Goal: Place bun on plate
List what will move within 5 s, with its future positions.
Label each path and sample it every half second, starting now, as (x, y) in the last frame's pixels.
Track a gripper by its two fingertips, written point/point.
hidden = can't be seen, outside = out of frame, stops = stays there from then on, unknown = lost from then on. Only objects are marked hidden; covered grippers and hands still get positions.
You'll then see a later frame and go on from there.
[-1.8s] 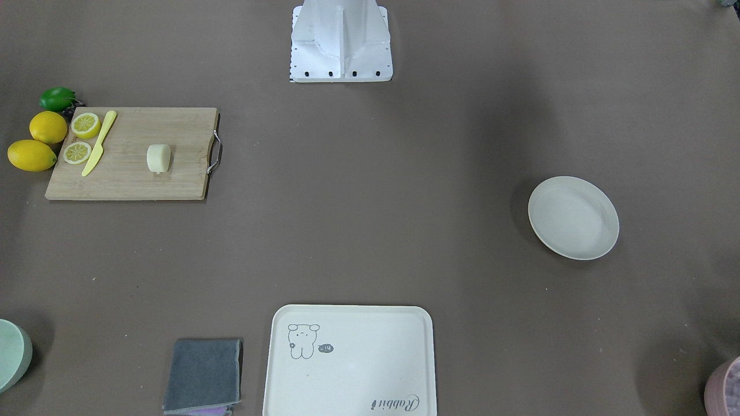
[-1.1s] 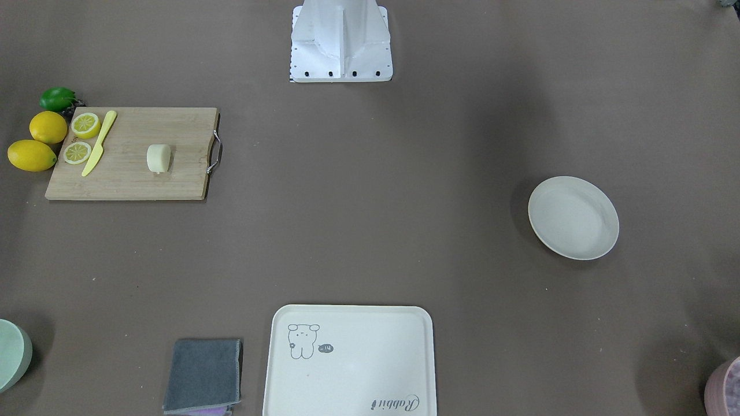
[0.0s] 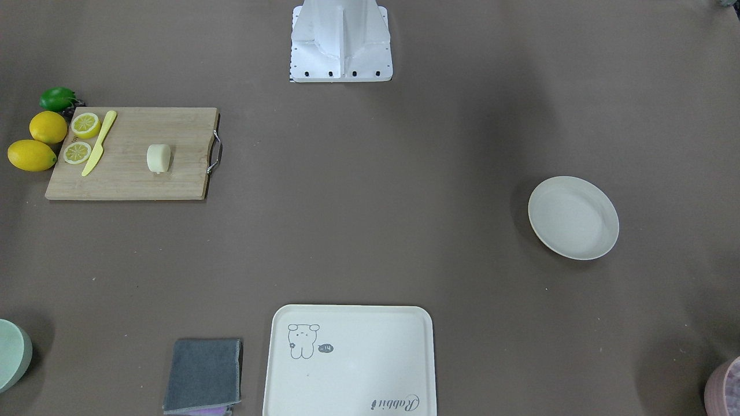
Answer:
round white plate: (573, 217) (573, 217) (573, 217) (573, 217) (573, 217) (573, 217) (570, 216) (564, 215) (558, 213) (495, 197) (420, 179)
robot's left gripper: outside outside outside outside/(716, 116) (714, 192)/(673, 182) (662, 214)/(623, 206) (640, 221)/(603, 213) (619, 221)/(589, 215) (600, 220)/(592, 219) (572, 206)/(570, 206) (471, 176)/(469, 176)
robot's right gripper: outside outside outside outside outside outside outside outside outside outside (61, 179)/(17, 193)

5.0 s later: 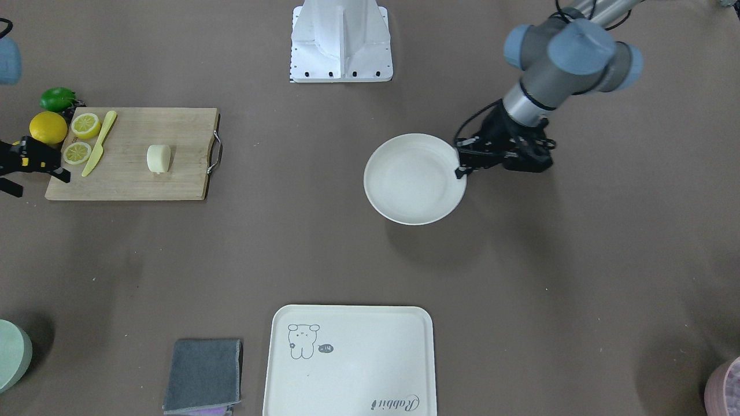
round white plate: (415, 178) (368, 182) (336, 185) stops
small pale bun: (158, 158) (158, 158) (158, 158) (158, 158) (160, 159) (163, 159) (207, 163) (285, 168) (313, 179) (331, 187) (331, 187)
robot's left gripper: (463, 175)/(461, 175) (387, 169)/(385, 169) (379, 179)/(377, 180) (389, 180)/(367, 180) (398, 178)/(363, 179) (399, 179)/(364, 179) (426, 187)/(392, 187) (536, 187)/(501, 188) (565, 182)/(530, 182) stops
robot's right gripper: (68, 179)/(24, 193) (163, 168)/(120, 181) (169, 162)/(129, 173) (168, 156)/(128, 166) (174, 155)/(137, 162) (167, 159)/(154, 161) (202, 161)/(199, 162) (287, 167)/(284, 168) (327, 178)/(321, 179) (338, 186)/(325, 189) (353, 180)/(317, 188)

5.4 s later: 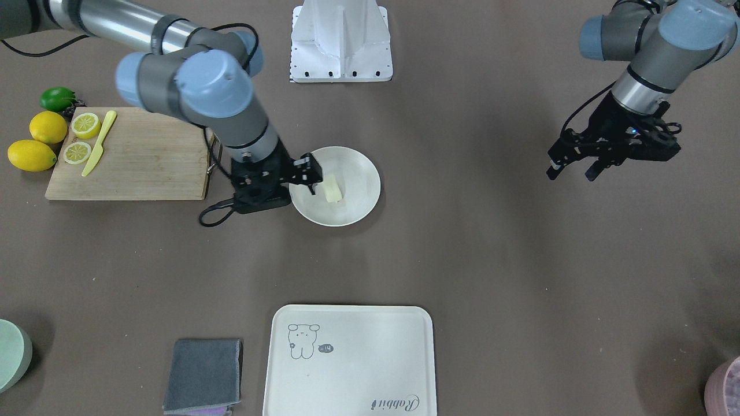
robot's left gripper: (588, 178)/(552, 176) (704, 174)/(665, 163) (737, 144)/(701, 133) outside/(714, 136) outside/(709, 144) outside/(705, 141) outside/(703, 136) outside/(702, 135) outside/(700, 133) outside/(701, 130) outside/(705, 129)
robot's right gripper: (312, 190)/(269, 199) (105, 228)/(55, 245) outside outside outside outside outside outside outside outside outside

